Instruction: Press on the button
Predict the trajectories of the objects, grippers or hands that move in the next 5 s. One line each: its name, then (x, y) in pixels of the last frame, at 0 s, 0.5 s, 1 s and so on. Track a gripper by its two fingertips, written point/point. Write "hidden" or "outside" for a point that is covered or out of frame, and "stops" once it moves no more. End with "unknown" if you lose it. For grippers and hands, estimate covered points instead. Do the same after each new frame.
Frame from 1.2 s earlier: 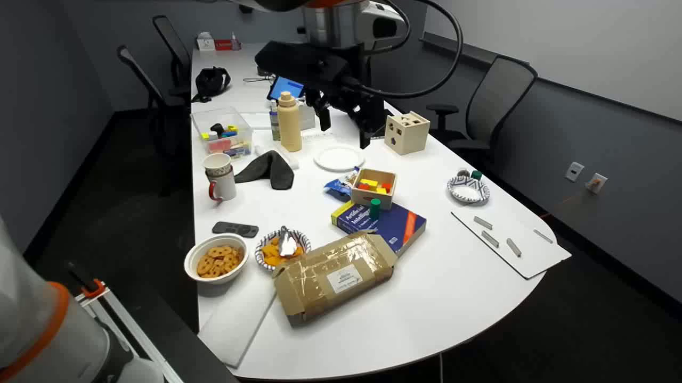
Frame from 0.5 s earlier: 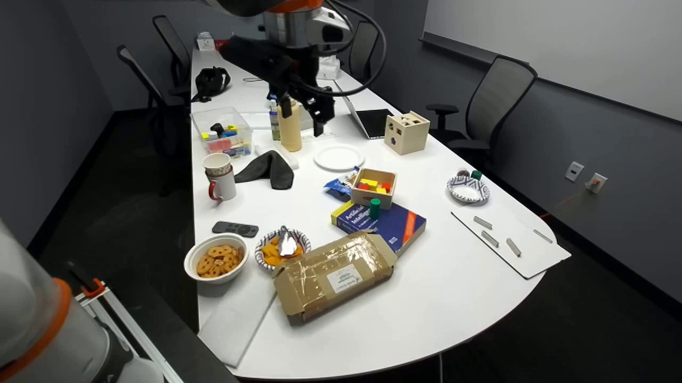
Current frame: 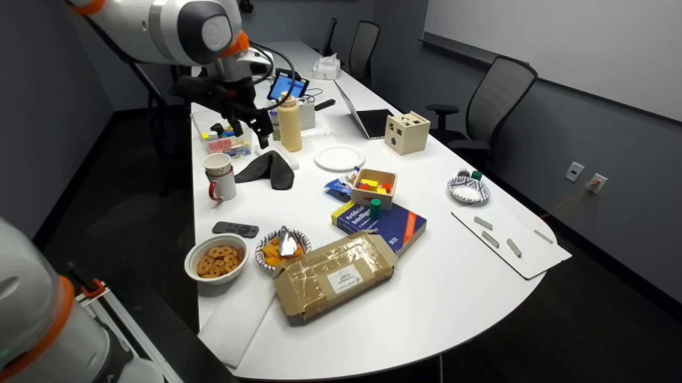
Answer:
gripper: (266, 146)/(241, 135) (255, 186)/(240, 178) (235, 205)/(233, 203) (228, 211)/(228, 211) (228, 216)/(228, 215) (237, 219)/(237, 219) (238, 224)/(238, 224) stops

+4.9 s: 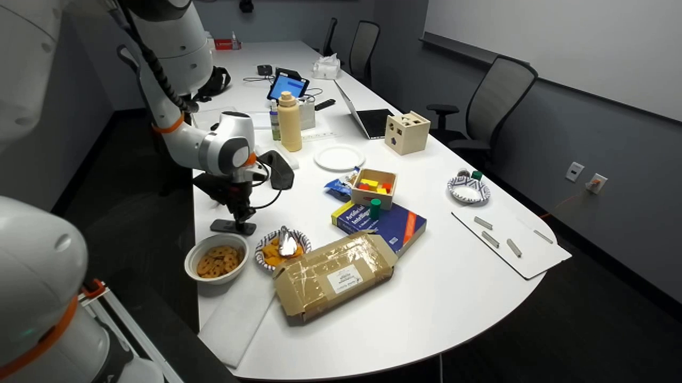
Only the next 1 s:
gripper: (240, 227)/(240, 227) (244, 224)/(244, 224) (250, 205)/(246, 202)

